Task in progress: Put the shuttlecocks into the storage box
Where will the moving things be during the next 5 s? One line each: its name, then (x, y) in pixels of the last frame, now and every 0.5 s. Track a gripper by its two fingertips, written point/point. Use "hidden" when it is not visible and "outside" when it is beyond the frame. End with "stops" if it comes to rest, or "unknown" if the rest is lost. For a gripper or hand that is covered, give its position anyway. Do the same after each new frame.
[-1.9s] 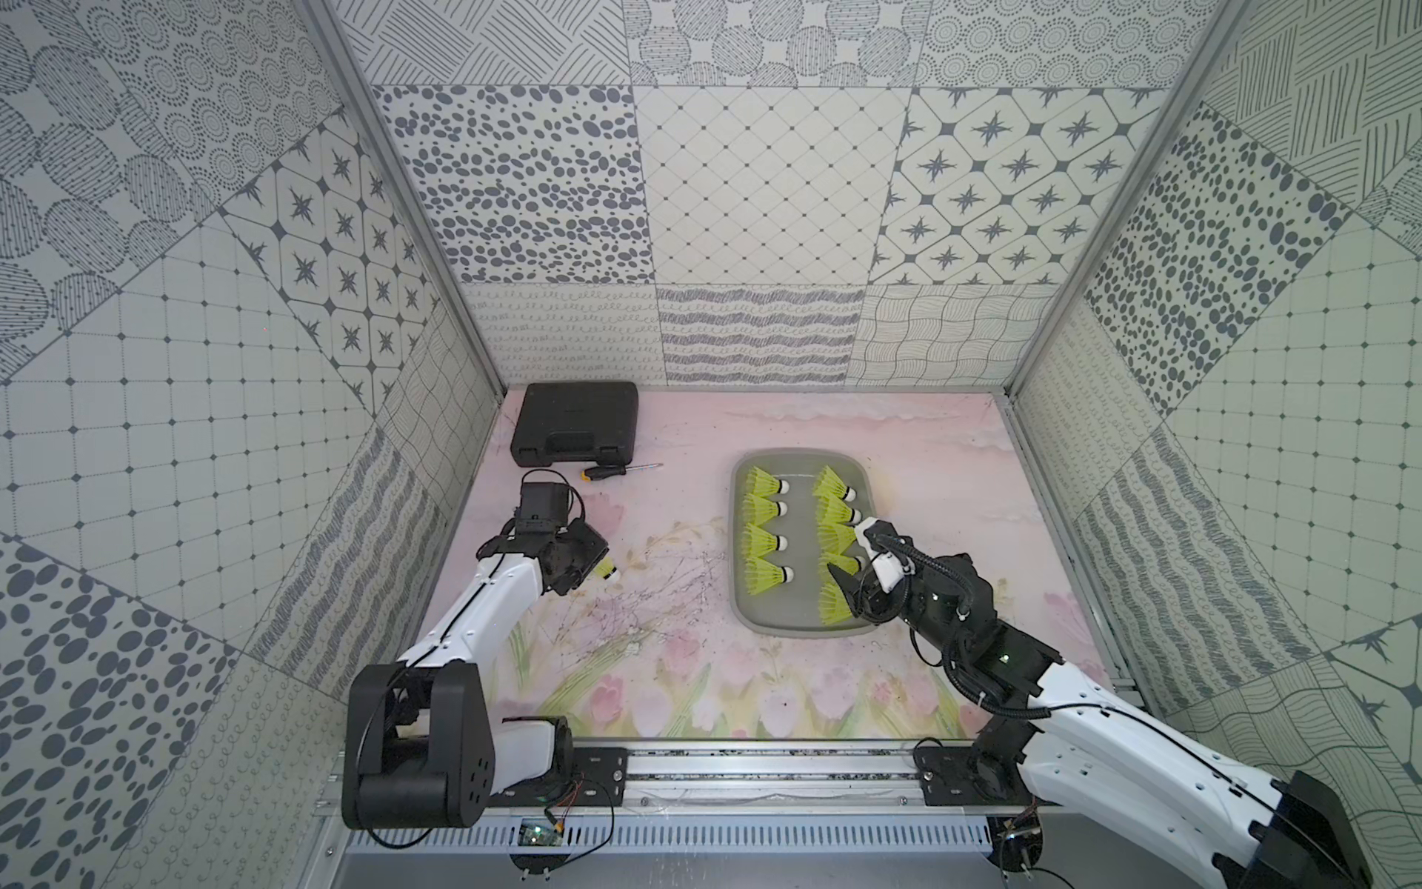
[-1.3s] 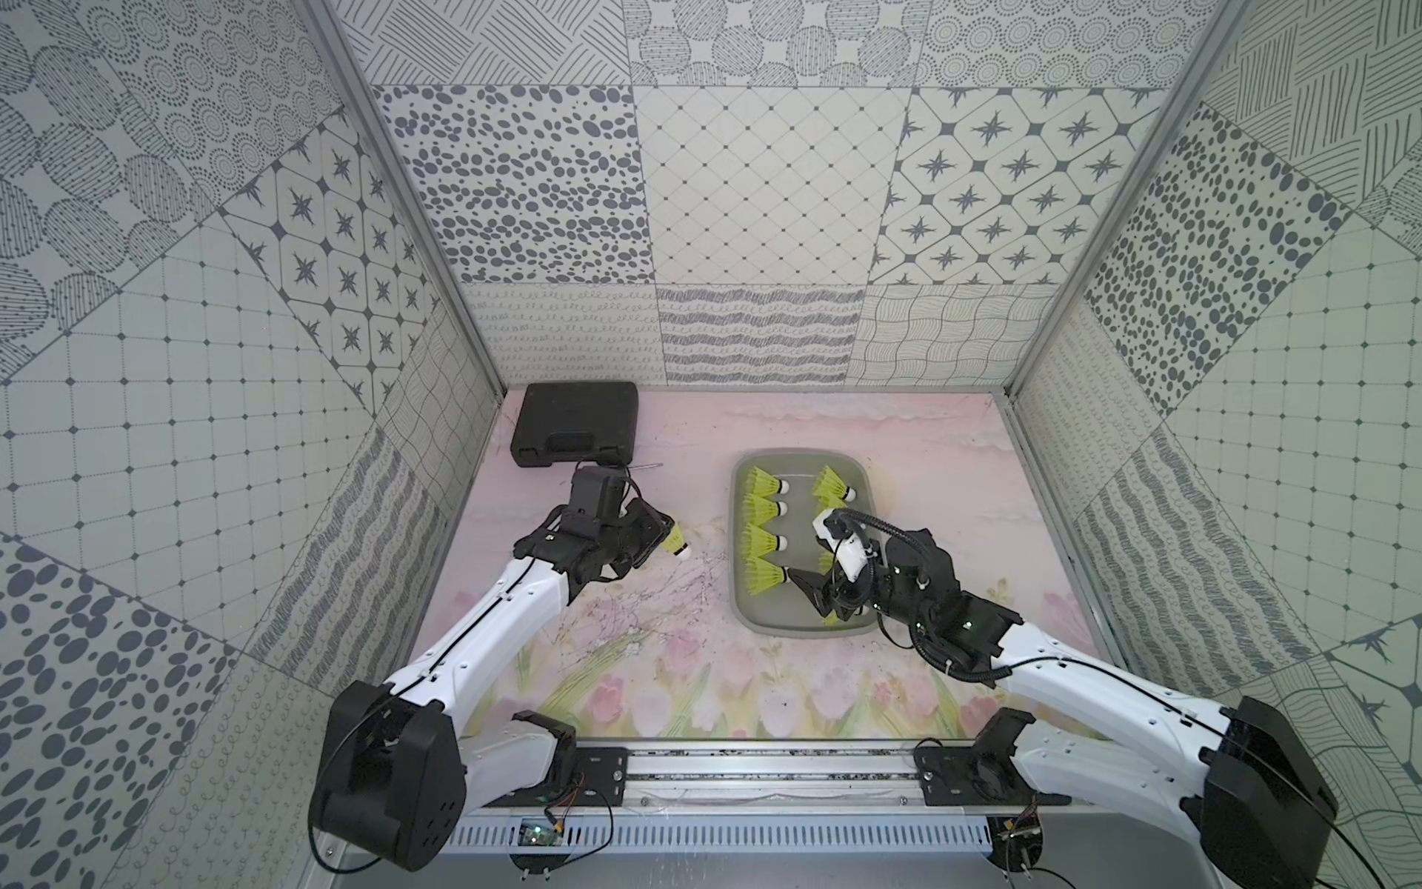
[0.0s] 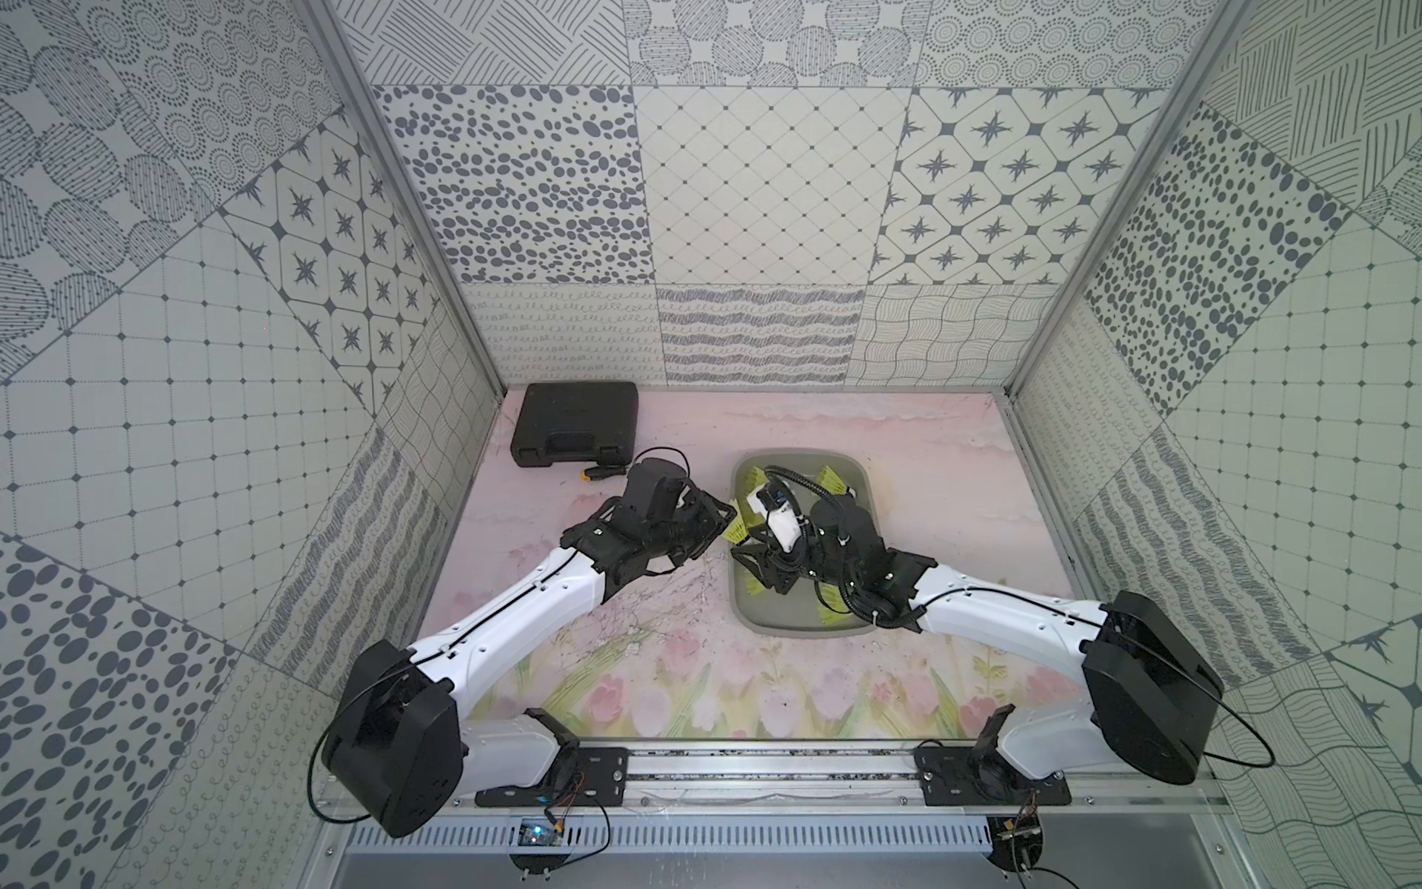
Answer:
yellow shuttlecock: (740, 529) (742, 525) (744, 519) (751, 523) (755, 532) (758, 541) (760, 548) (767, 559) (772, 575) (772, 587) (771, 594)
robot's left gripper: (721, 526)/(734, 511) (722, 524)/(735, 509) (714, 519)/(740, 495) (704, 498)/(736, 493) (731, 520)/(752, 526) (742, 536)/(749, 539) (753, 543)/(753, 543) (761, 548)/(762, 548) (774, 564)/(774, 564) (774, 580)/(774, 580) (771, 585)/(771, 585)
robot's right gripper: (731, 554)/(748, 535) (734, 548)/(746, 536) (741, 544)/(751, 534) (757, 551)/(767, 540) (758, 563)/(767, 550) (757, 565)/(765, 552) (761, 576)/(785, 543) (810, 572)/(846, 539) (827, 569)/(867, 537) stops

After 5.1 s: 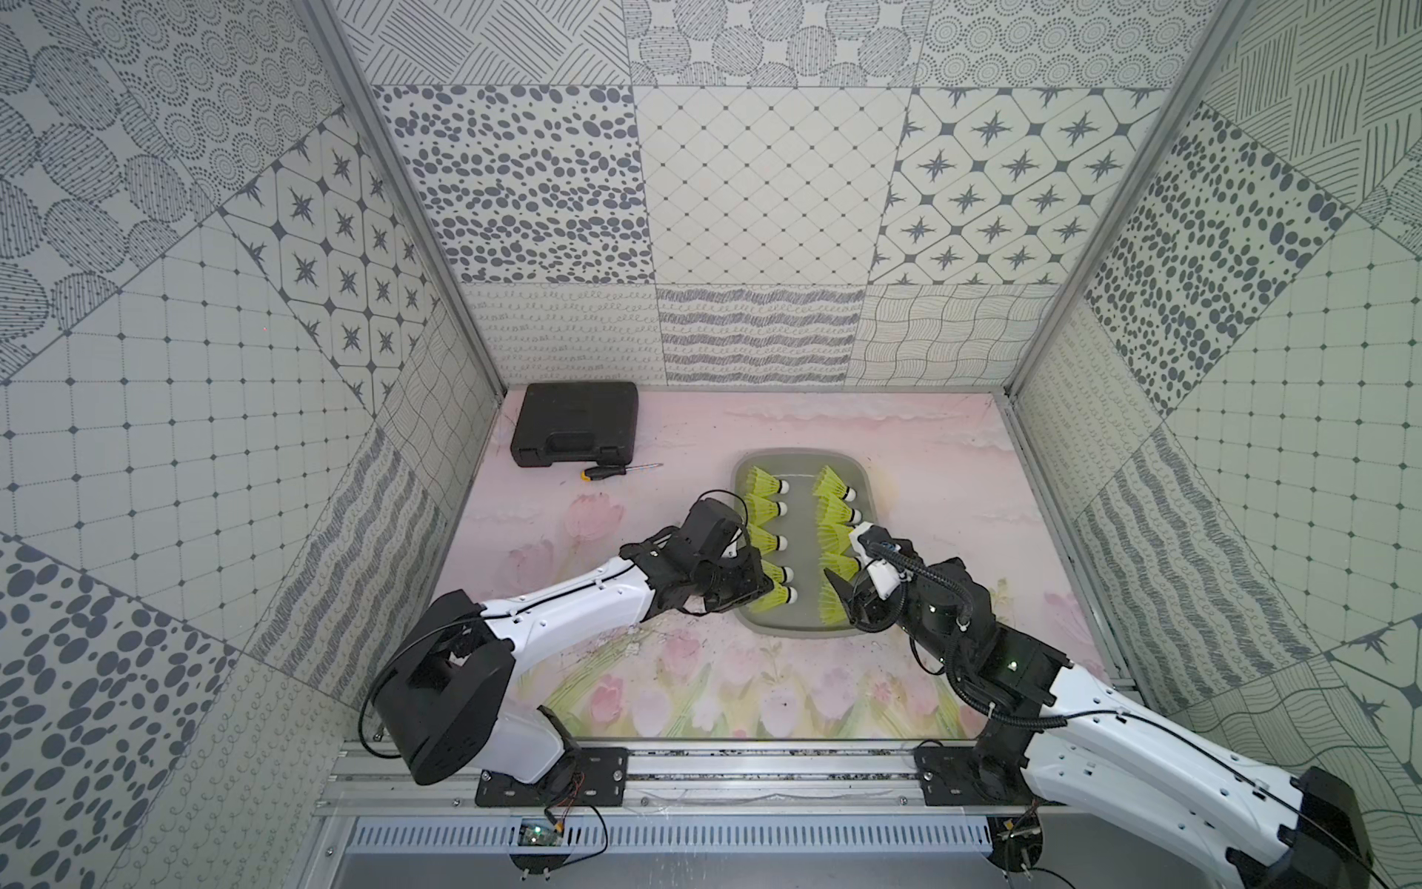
robot's left gripper: (771, 586)/(771, 586) (773, 594)/(773, 594) (774, 599)/(774, 599) (771, 600)/(773, 599) (761, 599)/(773, 595) (758, 597)/(765, 595) (753, 598)/(763, 595) (732, 577)/(757, 573) (640, 536)/(680, 530) (569, 528)/(622, 521) (530, 537)/(588, 524)
robot's right gripper: (825, 571)/(865, 540) (825, 572)/(865, 539) (825, 572)/(865, 540) (825, 573)/(866, 541) (825, 573)/(866, 540) (826, 572)/(867, 540) (827, 574)/(868, 542) (845, 562)/(893, 537) (903, 534)/(962, 533) (939, 528)/(1002, 538) (946, 526)/(1005, 539)

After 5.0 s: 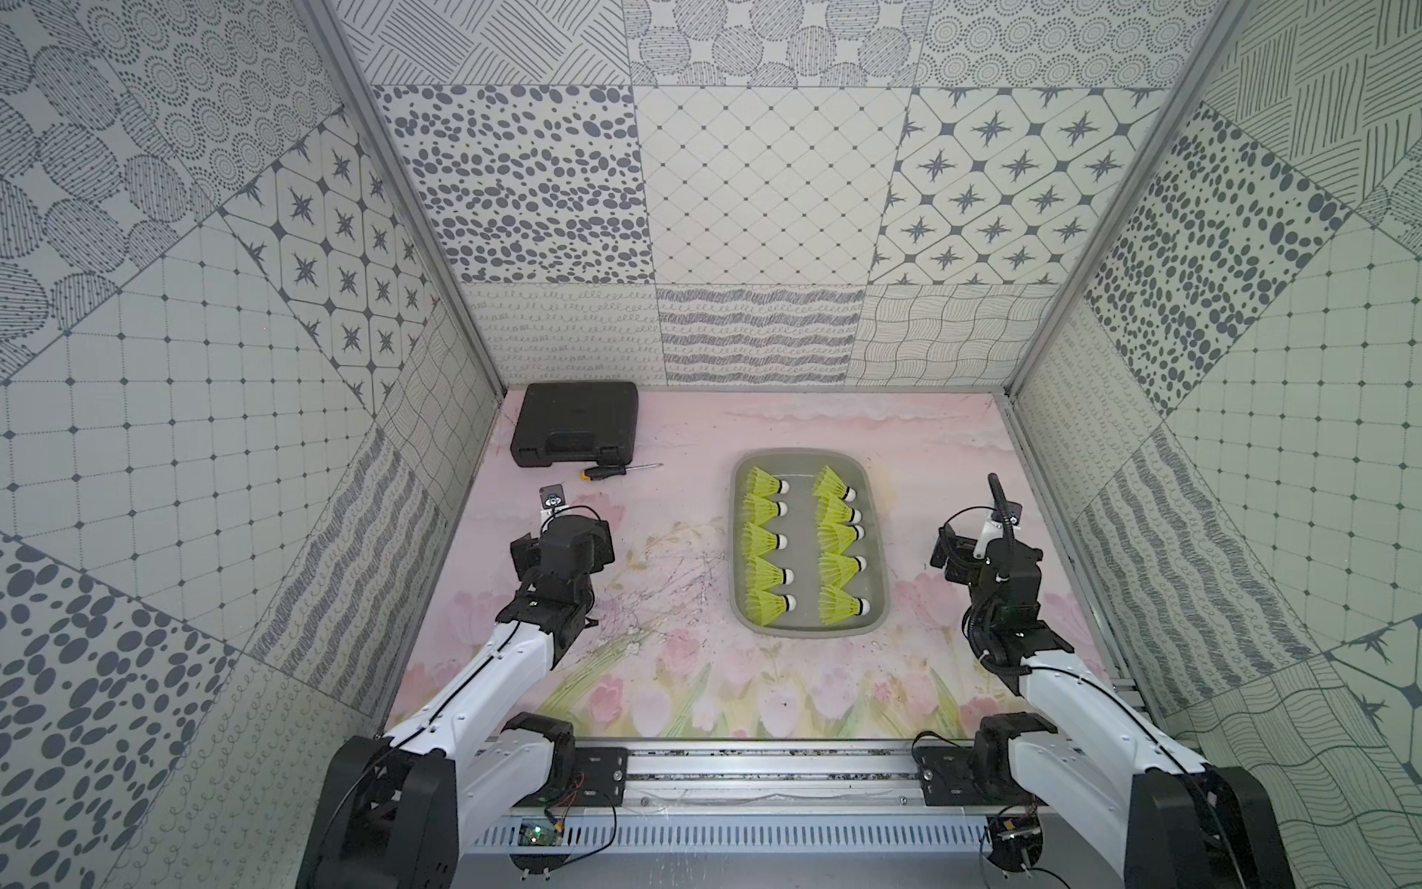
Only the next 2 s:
robot's left gripper: (530, 537)/(589, 523) (535, 541)/(591, 529) (556, 537)/(608, 531) (567, 515)/(618, 513) (568, 511)/(619, 508)
robot's right gripper: (946, 526)/(1005, 539) (936, 520)/(993, 530) (922, 516)/(978, 519) (912, 502)/(965, 503) (904, 501)/(956, 501)

